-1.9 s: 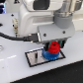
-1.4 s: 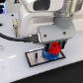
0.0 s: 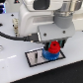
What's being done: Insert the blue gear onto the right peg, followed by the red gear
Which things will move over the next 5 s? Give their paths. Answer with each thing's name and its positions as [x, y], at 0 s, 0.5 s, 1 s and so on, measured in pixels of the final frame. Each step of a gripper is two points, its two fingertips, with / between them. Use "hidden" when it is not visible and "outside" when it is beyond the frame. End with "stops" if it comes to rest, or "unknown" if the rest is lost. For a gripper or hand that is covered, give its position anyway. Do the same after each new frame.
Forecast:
red gear: [54, 48] [54, 47] [54, 47] [54, 46] [54, 45] [54, 44] [54, 46] [54, 46] [53, 46] [51, 46] [51, 46]
gripper: [48, 48]/[58, 46] [48, 47]/[58, 45] [47, 46]/[58, 44] [47, 47]/[58, 45] [47, 44]/[58, 43] [48, 44]/[59, 43] [47, 47]/[58, 45] [47, 46]/[58, 45] [45, 45]/[56, 43] [44, 45]/[54, 44] [44, 46]/[55, 45]

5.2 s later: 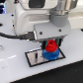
red gear: [51, 46] [53, 46] [53, 47] [55, 46] [55, 45] [54, 47] [55, 43] [54, 46] [53, 47] [52, 51] [51, 51]
gripper: [45, 46]/[55, 45] [46, 46]/[57, 45] [46, 48]/[57, 46] [48, 47]/[58, 45] [48, 46]/[59, 44] [48, 47]/[58, 45] [48, 44]/[59, 42] [47, 47]/[58, 45] [47, 47]/[57, 45] [46, 51]/[56, 49] [44, 51]/[58, 49]

